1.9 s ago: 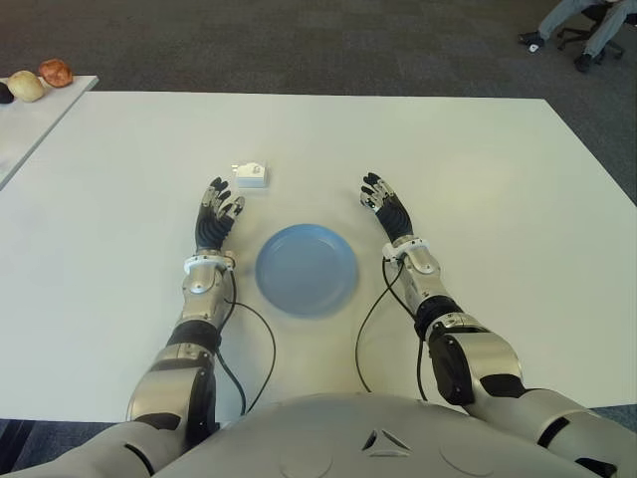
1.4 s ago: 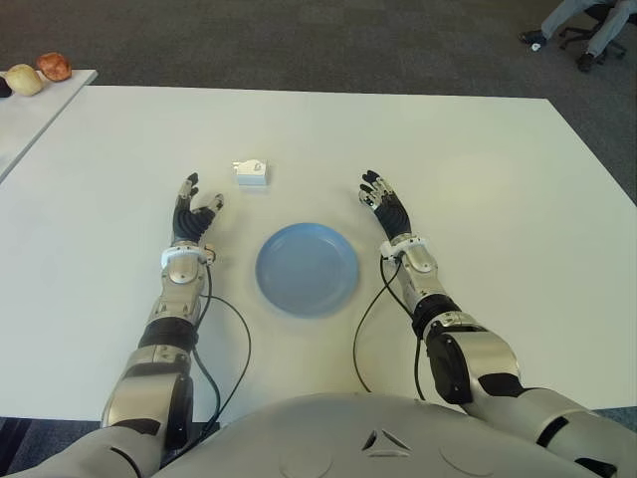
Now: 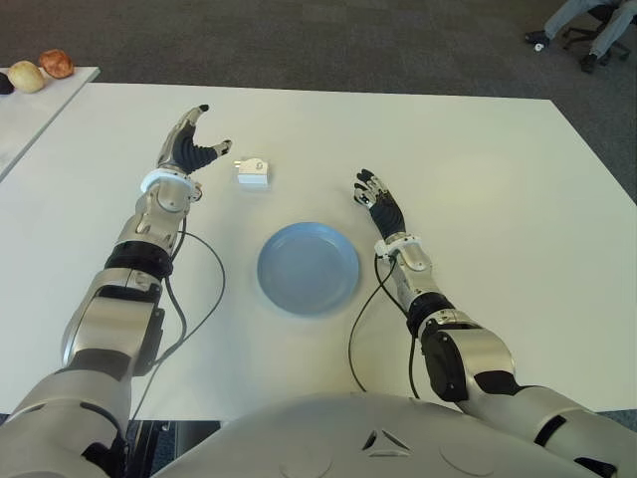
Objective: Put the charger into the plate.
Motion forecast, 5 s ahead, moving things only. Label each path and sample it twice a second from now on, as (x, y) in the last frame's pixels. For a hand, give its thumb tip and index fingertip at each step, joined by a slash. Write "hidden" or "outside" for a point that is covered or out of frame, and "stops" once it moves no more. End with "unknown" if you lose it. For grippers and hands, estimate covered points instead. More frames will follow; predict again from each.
white charger: (252, 174) (252, 174) (252, 174) (252, 174) (254, 173) (258, 171) (260, 169) (256, 173) (242, 186) (208, 209) (191, 232)
left robot hand: (230, 142)/(207, 107) (238, 164)/(226, 124) (245, 186)/(245, 142) (265, 193)/(266, 151) (281, 187)/(269, 153) (287, 182)/(271, 153) (289, 179)/(272, 152) (282, 186)/(268, 157) (260, 205)/(252, 171) (218, 236)/(219, 195) (195, 264)/(201, 220)

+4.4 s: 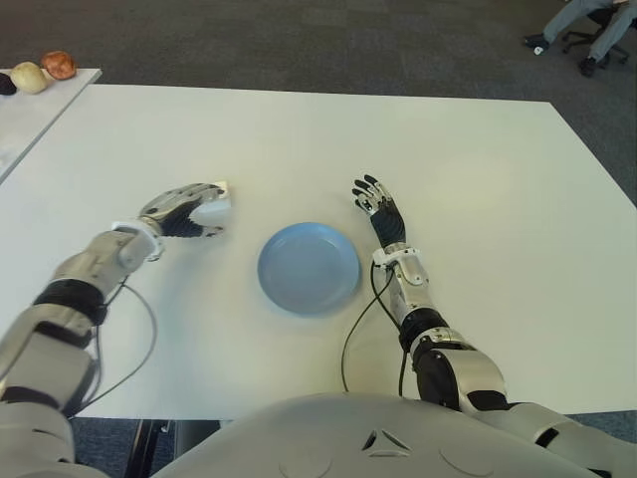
white charger: (211, 204) (194, 227) (184, 243) stops
left robot hand: (223, 230)/(223, 190) (200, 258)/(205, 215) (186, 278)/(194, 232) (185, 285)/(195, 238) (185, 287)/(196, 239) (189, 283)/(196, 234) (192, 259)/(190, 210) (195, 235)/(183, 186) (199, 229)/(186, 182) (198, 236)/(187, 193) (199, 241)/(188, 203)

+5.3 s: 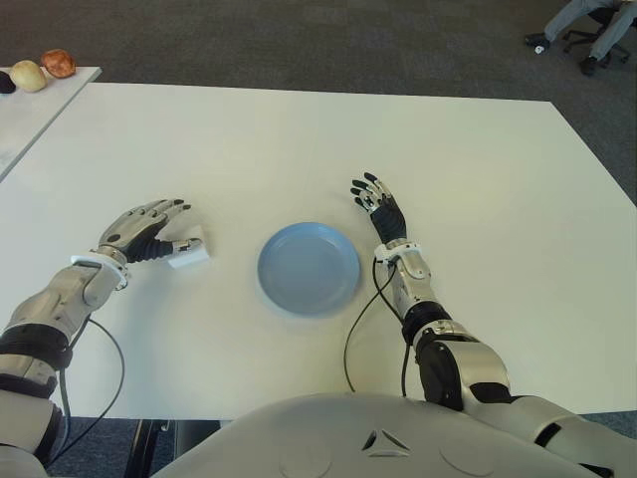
left robot hand: (200, 242)/(190, 206) (204, 246)/(195, 209) (204, 248)/(194, 210) (204, 251)/(196, 211) (204, 244)/(196, 202) (206, 242)/(200, 198) (212, 256)/(209, 211) (218, 269)/(217, 224) (222, 277)/(223, 231) stops

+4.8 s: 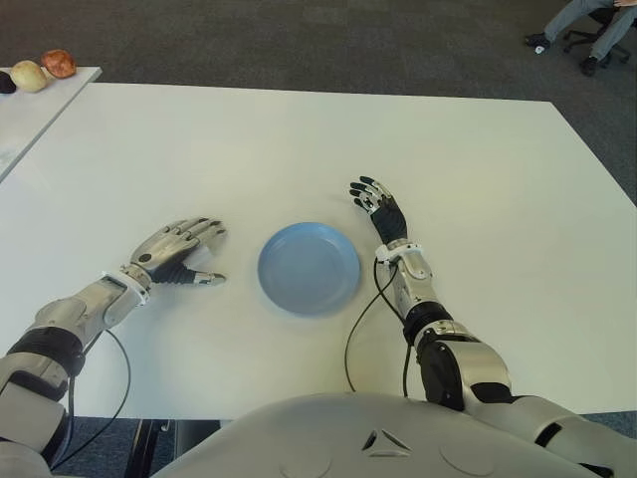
white charger: (192, 250) (191, 248) (189, 247) (188, 245) (185, 243) (182, 238) stops
left robot hand: (225, 279)/(225, 231) (224, 278)/(225, 228) (223, 274)/(220, 224) (223, 270)/(216, 220) (222, 265)/(210, 214) (219, 256)/(198, 207) (212, 254)/(186, 206) (208, 256)/(180, 209) (204, 257)/(173, 212) (202, 259)/(167, 215) (201, 259)/(167, 217)

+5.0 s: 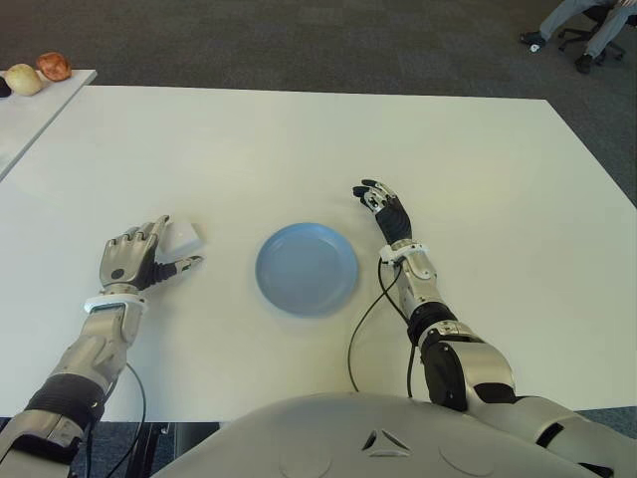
white charger: (179, 237) (179, 237) (179, 237) (179, 238) (178, 238) (178, 238) (178, 239) (179, 237) (177, 241) (179, 245) (190, 211)
left robot hand: (201, 259)/(167, 217) (199, 260)/(166, 216) (198, 260)/(167, 215) (195, 257)/(167, 213) (193, 254)/(166, 211) (192, 253)/(166, 213) (190, 255)/(163, 221) (191, 254)/(162, 223) (189, 259)/(161, 224) (190, 265)/(164, 227) (203, 233)/(174, 192)

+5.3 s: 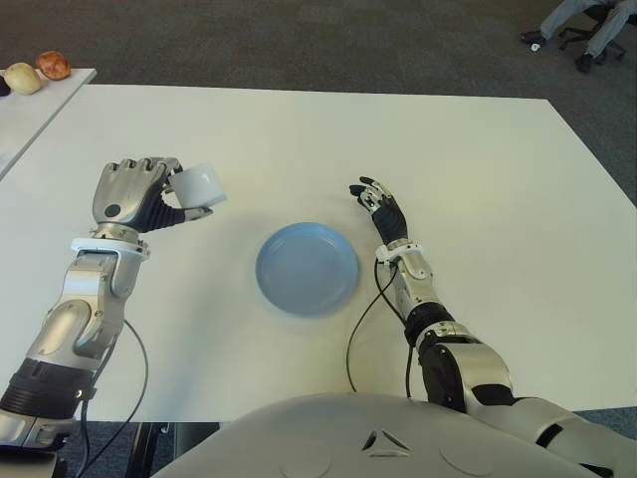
white charger: (197, 188) (224, 170) (259, 186) (294, 204) (309, 219) (304, 244) (300, 270) (298, 282) stops
left robot hand: (212, 211)/(180, 168) (239, 196)/(208, 151) (271, 211)/(245, 167) (304, 228)/(282, 184) (317, 241)/(301, 196) (317, 252)/(307, 202) (317, 264)/(314, 207) (316, 270)/(317, 209) (309, 247)/(308, 178) (296, 205)/(290, 122) (225, 147)/(181, 76)

